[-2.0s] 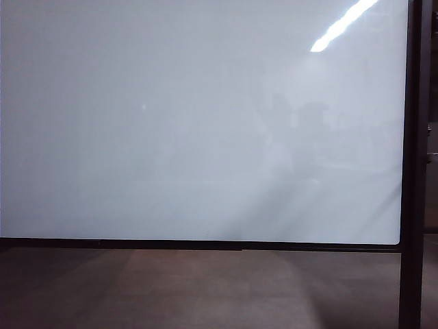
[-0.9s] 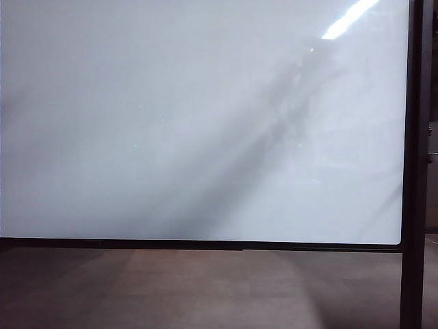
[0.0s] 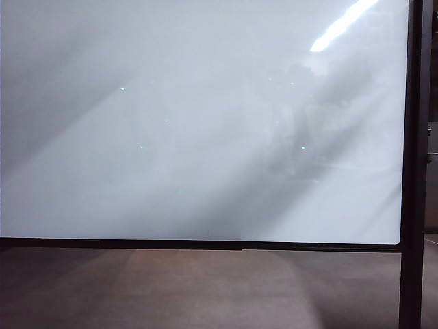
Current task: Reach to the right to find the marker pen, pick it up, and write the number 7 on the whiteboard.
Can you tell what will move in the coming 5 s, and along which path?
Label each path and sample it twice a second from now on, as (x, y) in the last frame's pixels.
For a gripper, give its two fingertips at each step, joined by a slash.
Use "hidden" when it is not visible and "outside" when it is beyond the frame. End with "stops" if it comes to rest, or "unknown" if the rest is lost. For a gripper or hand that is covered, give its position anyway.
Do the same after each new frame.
robot's right gripper: outside outside outside (434, 136)/outside (426, 150)/outside (428, 152)/outside outside outside outside outside (249, 29)/(253, 30)

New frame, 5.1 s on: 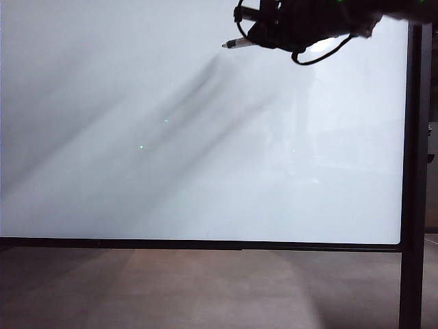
marker pen: (249, 41) (248, 61) (250, 63) (257, 64) (265, 63) (264, 78) (262, 100) (265, 98) (272, 56) hidden hidden
robot's right gripper: (247, 35)/(252, 36) (249, 57)/(253, 58) (256, 60)/(260, 60) (267, 65)/(272, 65) (271, 69)/(276, 70) (266, 90)/(271, 90) (267, 112)/(271, 112) (265, 108)/(270, 108) (269, 54)/(274, 54) outside outside

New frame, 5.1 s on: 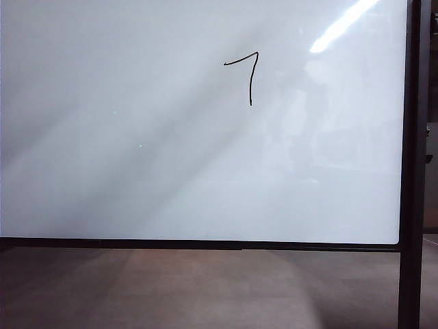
marker pen: hidden hidden (424, 12) (425, 16) (425, 20) (425, 21) (425, 23) (424, 25) (424, 25) (428, 39) hidden
robot's left gripper: outside (44, 3)/(44, 3) (44, 59)/(44, 59) (49, 84)/(49, 84) (49, 91)/(49, 91) outside outside outside stops

